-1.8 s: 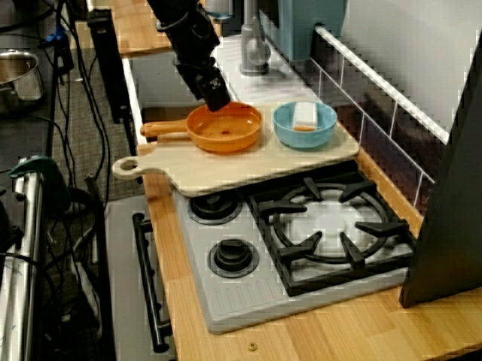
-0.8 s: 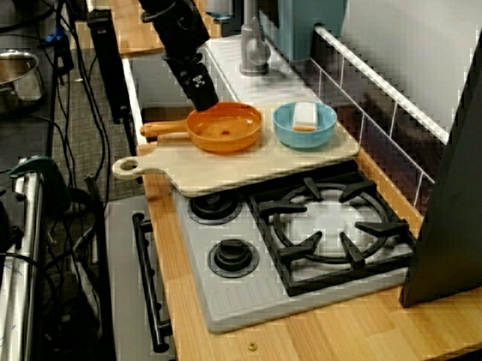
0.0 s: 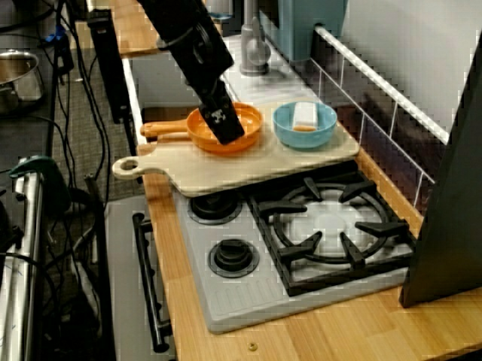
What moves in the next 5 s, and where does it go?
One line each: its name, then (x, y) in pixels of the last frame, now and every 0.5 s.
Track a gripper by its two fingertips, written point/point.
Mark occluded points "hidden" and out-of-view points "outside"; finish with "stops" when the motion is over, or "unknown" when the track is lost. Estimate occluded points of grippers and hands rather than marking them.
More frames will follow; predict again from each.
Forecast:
orange pan: (212, 128) (212, 128) (212, 128) (212, 128) (212, 128) (203, 115) (198, 107) hidden hidden hidden hidden
black robot gripper: (233, 140)/(218, 123) (240, 157)/(223, 139) (236, 159)/(221, 140) (233, 157)/(222, 143) (230, 156)/(224, 147) (223, 135)/(217, 127) (212, 108)/(202, 99) (208, 89)/(195, 80) (218, 89)/(203, 79) (238, 97)/(218, 87) (254, 108)/(228, 97)

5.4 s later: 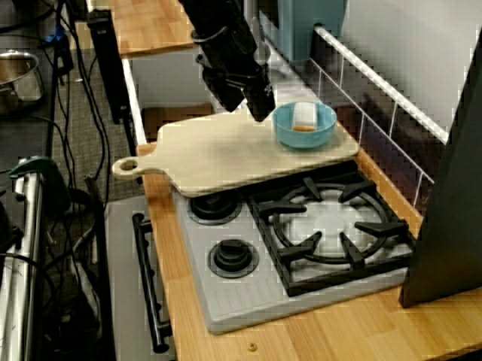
blue bowl: (304, 125) (304, 125) (304, 125) (305, 125) (307, 125) (309, 124) (304, 122) (295, 109) (269, 92) (240, 76) (219, 75)
white and orange toy sushi: (305, 117) (305, 117) (305, 117) (308, 117) (313, 117) (314, 117) (309, 115) (299, 102) (271, 84) (240, 68) (217, 67)
black robot gripper: (261, 120)/(231, 110) (269, 118)/(236, 112) (279, 115)/(243, 112) (287, 118)/(251, 117) (292, 123)/(259, 122) (291, 126)/(268, 124) (283, 123)/(272, 124) (272, 110)/(261, 111) (246, 93)/(235, 93) (216, 76)/(207, 75) (197, 72)/(188, 71)

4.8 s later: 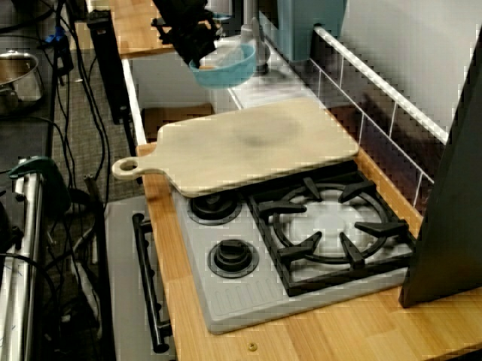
blue bowl: (223, 66) (214, 88) (211, 108) (216, 126) (218, 132) (220, 135) stops
white and orange toy sushi: (221, 58) (212, 80) (208, 101) (214, 120) (219, 127) (223, 130) stops
black robot gripper: (198, 65)/(190, 65) (194, 81)/(186, 81) (195, 97)/(187, 96) (202, 113)/(194, 111) (209, 119)/(198, 113) (216, 121)/(200, 112) (220, 122)/(200, 110) (223, 100)/(203, 90) (227, 94)/(207, 84) (225, 97)/(207, 86) (223, 100)/(208, 89)

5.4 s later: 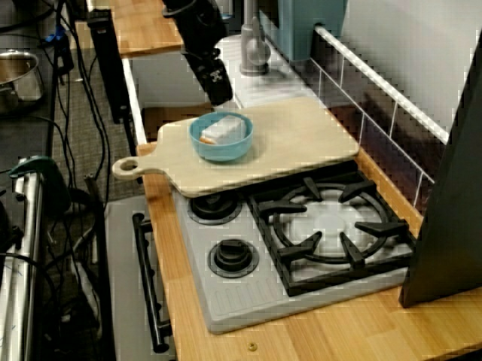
black robot gripper: (222, 102)/(208, 91) (208, 104)/(198, 91) (196, 108)/(189, 94) (188, 119)/(185, 103) (185, 126)/(185, 108) (184, 130)/(183, 111) (196, 127)/(188, 109) (207, 124)/(194, 107) (219, 120)/(199, 105) (225, 121)/(203, 107) (230, 121)/(206, 108)

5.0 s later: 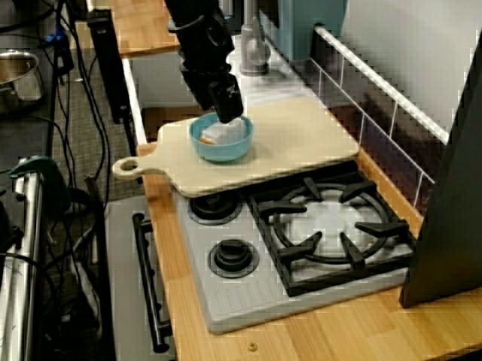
white and orange toy sushi: (223, 132) (223, 132) (223, 132) (223, 132) (222, 132) (220, 132) (217, 130) (216, 125) (221, 104) (231, 84) (247, 83)
black robot gripper: (230, 121)/(206, 108) (233, 127)/(208, 113) (236, 132)/(211, 118) (238, 138)/(213, 122) (236, 139)/(213, 123) (231, 138)/(212, 123) (228, 135)/(210, 120) (226, 127)/(207, 114) (232, 105)/(212, 92) (241, 84)/(221, 72) (257, 84)/(236, 72)

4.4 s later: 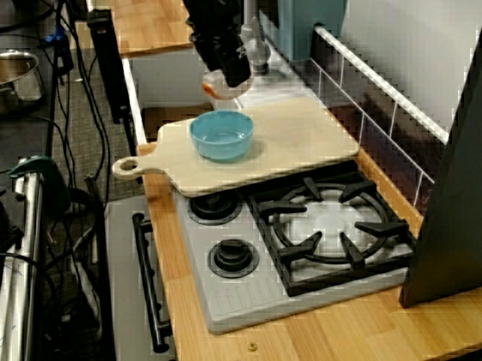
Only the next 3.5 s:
white and orange toy sushi: (227, 84) (244, 83) (256, 88) (262, 100) (267, 107) (271, 107) stops
black robot gripper: (238, 84)/(218, 72) (254, 84)/(233, 72) (266, 90)/(246, 77) (272, 101)/(252, 89) (272, 104)/(248, 93) (270, 107)/(245, 96) (258, 96)/(234, 86) (241, 98)/(220, 86)

